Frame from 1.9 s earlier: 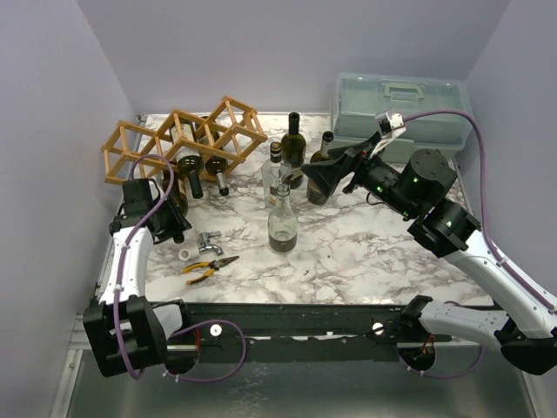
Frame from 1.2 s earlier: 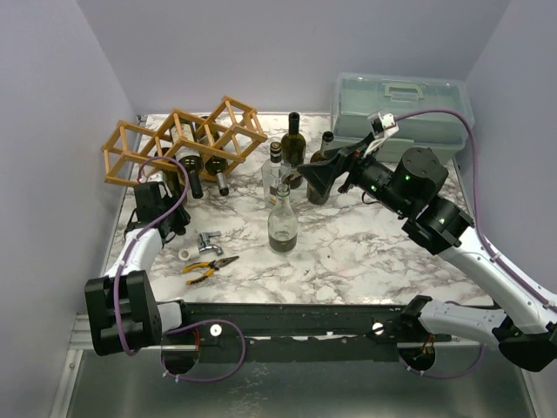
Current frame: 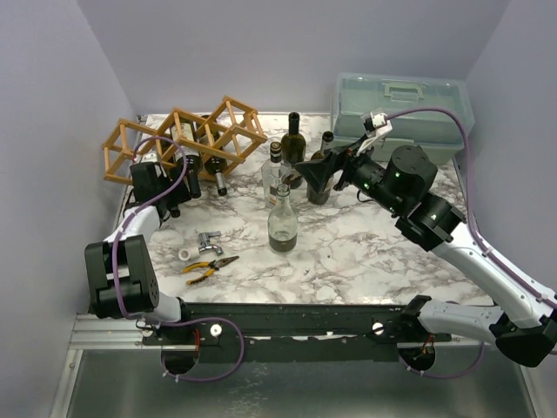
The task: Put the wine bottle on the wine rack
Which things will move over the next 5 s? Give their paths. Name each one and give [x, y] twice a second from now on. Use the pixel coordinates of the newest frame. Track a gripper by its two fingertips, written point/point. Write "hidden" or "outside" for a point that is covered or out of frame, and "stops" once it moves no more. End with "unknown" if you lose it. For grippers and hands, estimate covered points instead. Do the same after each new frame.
olive bottle with brown label: [321, 173] [321, 173] [321, 173] [321, 173] [334, 169] [354, 159] [365, 135] [360, 121] [357, 128] [361, 125] [355, 112]
robot's left gripper: [164, 200]/[188, 191] [159, 205]/[185, 191] [164, 183]/[192, 171] [225, 150]/[253, 155] [250, 145]/[272, 150] [303, 159]/[321, 159] [318, 146]/[333, 131] [333, 132]/[340, 108] [348, 124]/[352, 101] [360, 113]/[363, 96] [354, 97]/[363, 83]
robot's right gripper: [297, 164]/[323, 151] [301, 153]/[333, 145] [304, 138]/[339, 132] [312, 144]/[341, 142] [331, 150]/[341, 150] [375, 139]/[384, 144] [404, 133]/[406, 141] [405, 128]/[403, 135] [393, 137]/[392, 144] [408, 134]/[408, 150] [389, 138]/[412, 152]

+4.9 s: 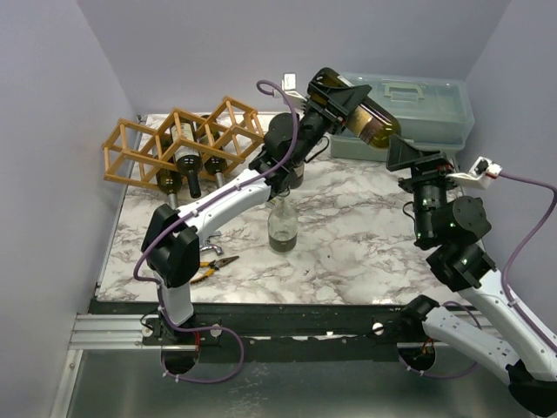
olive bottle with brown label: [361, 113] [329, 105] [295, 103] [287, 101] [263, 100] [223, 118] [218, 138] [224, 132] [224, 162] [229, 173] [230, 179]
robot's left gripper: [359, 100]/[366, 86] [329, 91]/[347, 83] [295, 88]/[313, 80] [290, 87]/[304, 77] [272, 86]/[288, 77] [196, 114]/[231, 108] [151, 142]/[192, 137] [154, 117]/[194, 110] [157, 127]/[182, 119] [174, 133]/[182, 131] [176, 131]/[178, 131]
robot's right gripper: [394, 136]/[413, 153] [352, 152]/[382, 145] [309, 169]/[335, 153] [292, 163]/[312, 149] [278, 155]/[285, 150] [234, 172]/[241, 169] [230, 181]/[238, 180] [219, 187]/[227, 186] [222, 210]/[231, 210] [227, 218]/[237, 217] [232, 223]/[242, 222]

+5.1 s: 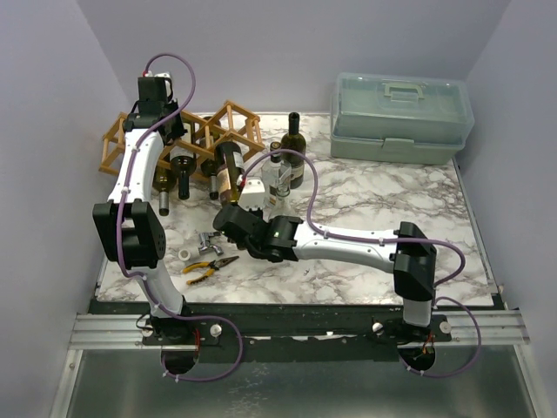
olive bottle with brown label: [231, 180] [229, 185] [233, 177] [234, 160] [235, 149] [237, 146] [237, 145] [238, 146] stops
robot's left gripper: [176, 131]/[178, 131] [175, 131]/[178, 131] [175, 131]/[178, 131] [175, 131]/[178, 131] [175, 131]/[178, 131] [175, 131]/[178, 131] [175, 131]/[178, 131] [175, 131]/[178, 131] [180, 131]/[182, 131] [184, 135]/[194, 132] [174, 141]/[201, 134]
robot's right gripper: [232, 225]/[242, 224] [232, 227]/[242, 226] [237, 220]/[246, 219] [234, 200]/[244, 199] [237, 185]/[245, 184] [232, 181]/[244, 180] [212, 179]/[242, 175] [197, 192]/[230, 183] [227, 199]/[259, 178] [274, 212]/[305, 191] [260, 208]/[289, 189]

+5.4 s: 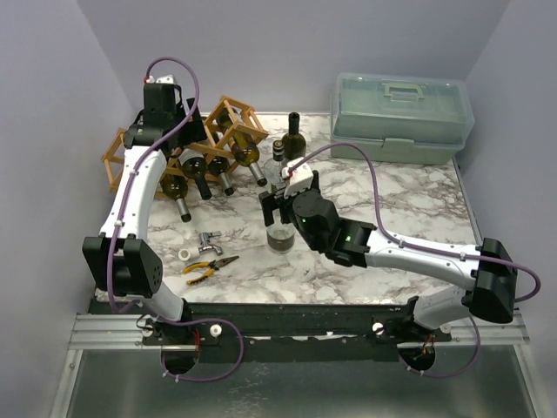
round clear glass bottle: [280, 222] [282, 222] [286, 221] [301, 208] [279, 169] [257, 137] [238, 119] [243, 110] [241, 115] [233, 108] [215, 95]
robot's left gripper: [173, 139]/[201, 132] [197, 149]/[221, 135] [221, 165]/[235, 146] [253, 170]/[262, 149] [255, 155]/[261, 141] [229, 153]/[231, 133] [235, 140]/[234, 117] [243, 125]/[237, 102] [242, 118]/[234, 95] [237, 111]/[230, 90] [193, 89]/[190, 63]
robot's right gripper: [261, 198]/[293, 185] [264, 193]/[288, 186] [284, 196]/[296, 194] [314, 181]/[326, 183] [316, 134]/[327, 140] [285, 110]/[294, 118] [282, 94]/[287, 103] [294, 92]/[297, 102] [289, 100]/[291, 110] [291, 94]/[294, 119] [300, 129]/[320, 142]

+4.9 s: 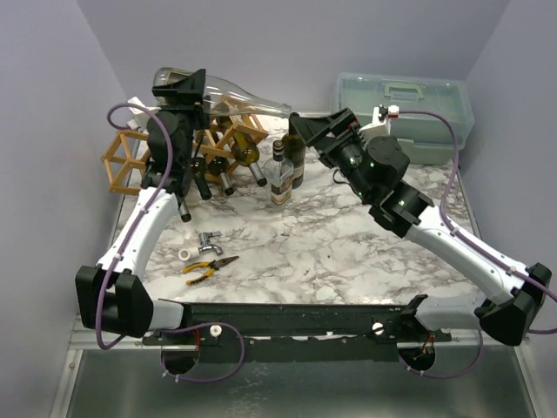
round clear glass bottle: [218, 95] [202, 94] [210, 123] [212, 132] [210, 132] stops
robot's left gripper: [206, 95]/[201, 70] [186, 91]/[204, 70] [195, 120]/[221, 111] [195, 123]/[221, 116] [189, 120]/[218, 112] [188, 116]/[217, 108] [192, 103]/[224, 94] [202, 146]/[231, 136] [202, 155]/[231, 147] [224, 169]/[247, 160] [244, 171]/[264, 162]
robot's right gripper: [295, 119]/[311, 135] [315, 145]/[343, 148] [308, 160]/[338, 160] [305, 167]/[335, 167] [301, 174]/[331, 173] [288, 174]/[318, 167] [272, 165]/[301, 153] [264, 161]/[290, 151] [269, 163]/[287, 155] [272, 157]/[282, 153] [278, 157]/[286, 154]

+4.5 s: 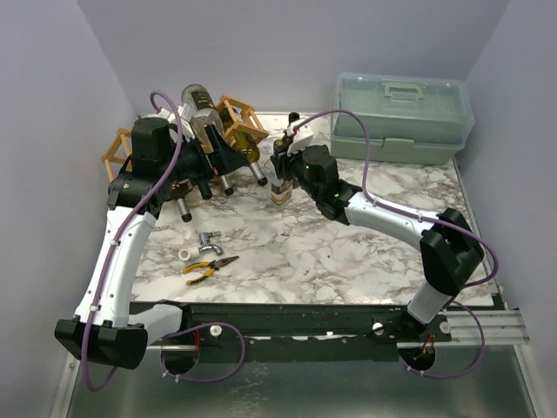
square clear bottle with black cap: [278, 177] [284, 179] [298, 203] [304, 223] [300, 233] [297, 239] [295, 242] [288, 257] [288, 256] [290, 261] [290, 256]
robot's left gripper: [224, 168]/[247, 159] [244, 171]/[264, 161] [275, 187]/[291, 175] [277, 232]/[299, 219] [263, 250]/[281, 229] [263, 252]/[280, 229] [270, 254]/[288, 231] [267, 258]/[285, 235] [269, 261]/[287, 241] [272, 262]/[290, 247] [280, 248]/[298, 240]
robot's right gripper: [272, 157]/[282, 153] [277, 157]/[285, 153] [316, 180]/[324, 183] [336, 214]/[339, 221] [323, 229]/[330, 245] [317, 234]/[341, 243] [298, 222]/[321, 224] [295, 248]/[306, 251] [305, 234]/[320, 236] [329, 222]/[349, 225] [344, 213]/[366, 216]

